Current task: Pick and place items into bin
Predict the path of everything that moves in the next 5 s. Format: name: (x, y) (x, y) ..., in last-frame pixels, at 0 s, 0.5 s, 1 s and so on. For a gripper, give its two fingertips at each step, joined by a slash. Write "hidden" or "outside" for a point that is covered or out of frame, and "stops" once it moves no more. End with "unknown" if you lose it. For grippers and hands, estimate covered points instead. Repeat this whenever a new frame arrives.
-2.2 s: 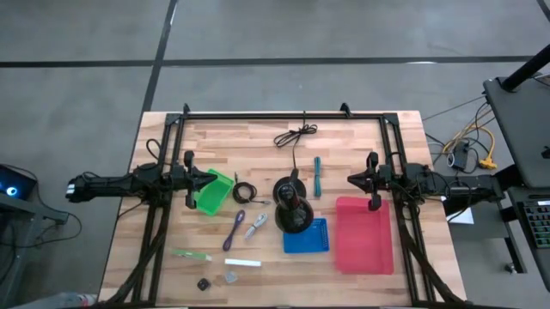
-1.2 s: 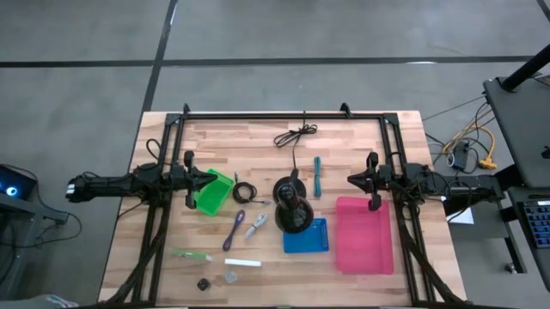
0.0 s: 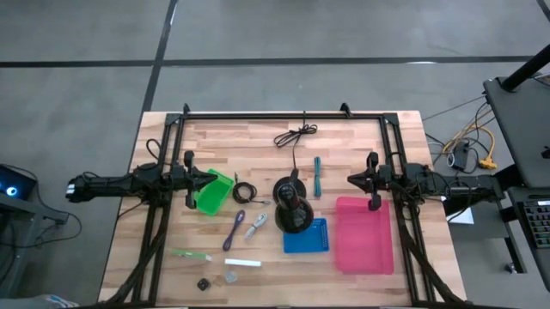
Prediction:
robot's left gripper: (217, 178)/(217, 178) (217, 178)/(217, 178) (217, 177)/(217, 177) (215, 172)/(215, 172) (215, 164)/(216, 172) (216, 160)/(219, 171) stops
robot's right gripper: (346, 179)/(346, 179) (346, 179)/(346, 179) (349, 175)/(349, 175) (354, 166)/(356, 160) (355, 159)/(359, 149) (344, 159)/(347, 149) (329, 168)/(331, 159) (324, 172)/(326, 164) (323, 161)/(326, 153) (319, 155)/(324, 151) (318, 163)/(326, 159)

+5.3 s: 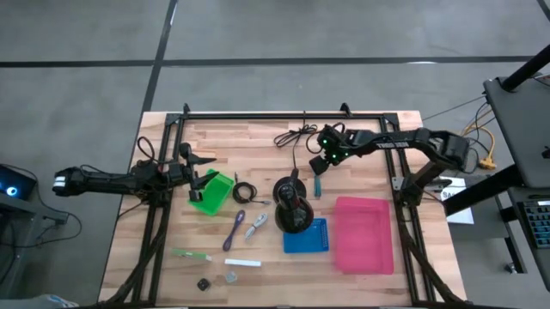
teal bundled cable: (317, 177) (317, 177) (318, 177) (324, 177) (332, 175) (340, 171) (352, 180) (361, 200) (365, 208) stops
robot's right gripper: (316, 166)/(325, 162) (313, 169)/(322, 164) (314, 168)/(321, 165) (318, 169)/(320, 168) (319, 165)/(319, 165) (330, 156)/(330, 155) (340, 170)/(340, 170) (347, 199)/(347, 199) (351, 207)/(351, 207) (349, 210)/(349, 209) (348, 211)/(348, 211)

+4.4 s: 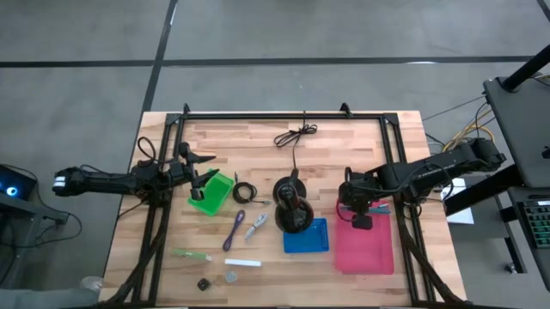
robot's right gripper: (349, 209)/(349, 209) (347, 211)/(347, 211) (347, 212)/(347, 212) (347, 213)/(347, 213) (346, 214)/(346, 213) (346, 214)/(346, 214) (346, 213)/(346, 213) (344, 214)/(344, 212) (343, 215)/(343, 210) (341, 212)/(341, 209) (336, 199)/(336, 196)

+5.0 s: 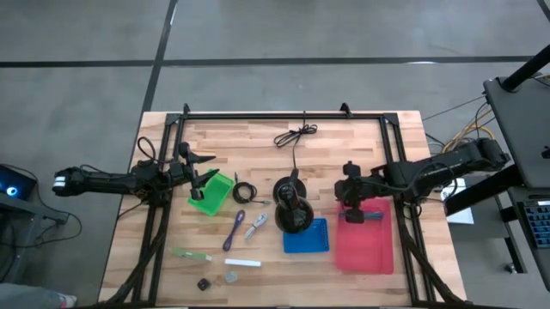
robot's left gripper: (218, 159)/(221, 170) (218, 159)/(221, 170) (218, 159)/(221, 170) (218, 159)/(221, 170) (222, 159)/(225, 172) (236, 159)/(239, 175) (245, 167)/(247, 182) (248, 175)/(248, 189) stops
robot's right gripper: (336, 199)/(336, 196) (333, 189)/(333, 186) (329, 187)/(329, 184) (330, 176)/(330, 173) stops

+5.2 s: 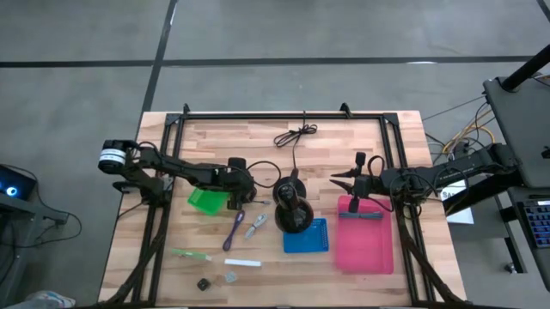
black coiled cable: (246, 192) (246, 192) (246, 192) (246, 192) (246, 191) (246, 191) (248, 190) (246, 187) (243, 178) (241, 169) (239, 159)
robot's left gripper: (248, 177)/(247, 190) (248, 179)/(247, 188) (247, 180)/(247, 187) (247, 181)/(247, 186) (247, 182)/(247, 185) (247, 181)/(247, 182) (250, 178)/(250, 179) (248, 175)/(248, 176) (241, 168)/(241, 169) (235, 158)/(235, 159) (236, 148)/(236, 148)

